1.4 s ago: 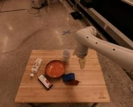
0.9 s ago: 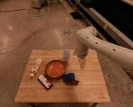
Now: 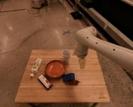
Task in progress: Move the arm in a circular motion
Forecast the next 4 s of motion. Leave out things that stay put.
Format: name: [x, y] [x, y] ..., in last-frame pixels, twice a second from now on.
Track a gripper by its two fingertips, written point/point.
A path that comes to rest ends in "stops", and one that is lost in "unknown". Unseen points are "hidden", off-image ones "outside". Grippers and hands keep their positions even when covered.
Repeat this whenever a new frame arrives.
robot's right gripper: [80, 69]/[72, 57] [80, 69]/[72, 57] [78, 66]/[70, 55] [65, 62]/[56, 52] [51, 67]/[38, 59] [59, 79]/[43, 71] [80, 84]/[67, 72] [95, 77]/[85, 64] [83, 64]/[74, 54]

